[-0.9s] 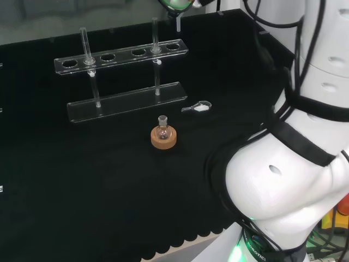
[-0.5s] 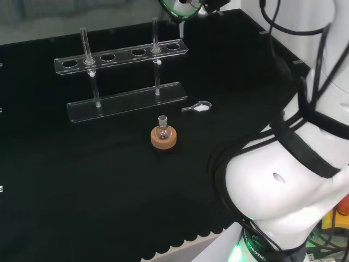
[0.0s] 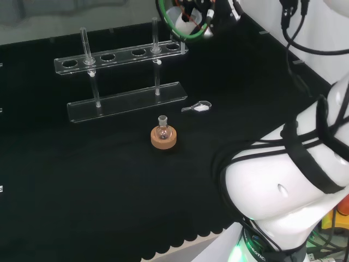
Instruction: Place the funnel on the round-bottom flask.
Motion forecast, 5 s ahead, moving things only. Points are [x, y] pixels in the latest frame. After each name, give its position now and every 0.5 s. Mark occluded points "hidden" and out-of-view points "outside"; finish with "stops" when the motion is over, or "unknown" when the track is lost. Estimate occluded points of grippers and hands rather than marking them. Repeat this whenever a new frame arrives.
translucent plastic funnel: [183, 27] [179, 57] [168, 74] [165, 84] [162, 90] [162, 93] [162, 94] [163, 95] [165, 97] [165, 99] [164, 101]
robot's hand: [175, 22] [170, 52] [160, 70] [156, 80] [153, 86] [154, 89] [154, 91] [155, 91] [156, 93] [157, 97] [156, 98]

